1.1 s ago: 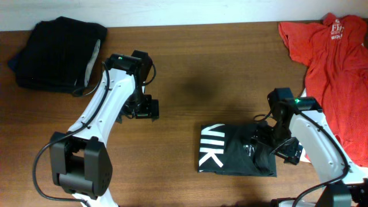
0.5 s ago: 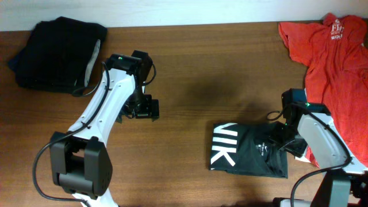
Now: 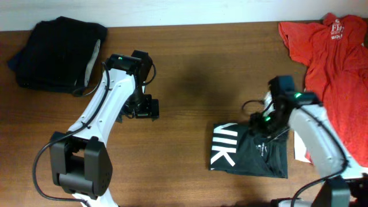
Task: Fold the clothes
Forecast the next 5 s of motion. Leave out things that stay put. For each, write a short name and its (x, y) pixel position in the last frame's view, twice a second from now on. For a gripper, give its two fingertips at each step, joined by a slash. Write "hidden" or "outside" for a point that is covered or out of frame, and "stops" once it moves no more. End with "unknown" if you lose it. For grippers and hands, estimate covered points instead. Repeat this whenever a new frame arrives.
folded dark shirt with white letters: (249, 150) (249, 150) (249, 150) (251, 150) (234, 139) (148, 86) (92, 61) (61, 51) stops
robot's left gripper: (123, 122)/(152, 120) (122, 122)/(151, 120) (188, 137)/(207, 141) (216, 147)/(231, 151) (219, 147)/(230, 149) (133, 82)/(133, 82) (73, 33)/(73, 33) (18, 54)/(32, 48) (68, 47)/(86, 43) (60, 88)/(94, 80) (71, 123)/(107, 116)
robot's right gripper: (249, 133)/(266, 137) (256, 146)/(261, 147) (277, 111)/(304, 127) (289, 115)/(314, 135) stops

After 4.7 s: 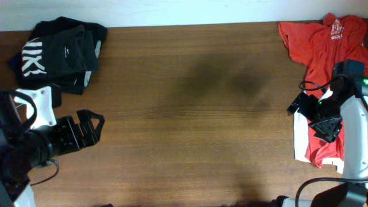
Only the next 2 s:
robot's left gripper: (73, 131)/(107, 120) (92, 115)/(129, 123) (92, 129)/(120, 126) (96, 134)/(122, 129) (96, 134)/(122, 129)
robot's right gripper: (289, 114)/(314, 134) (289, 114)/(314, 134) (289, 114)/(314, 134) (289, 114)/(314, 134) (281, 118)/(311, 126)

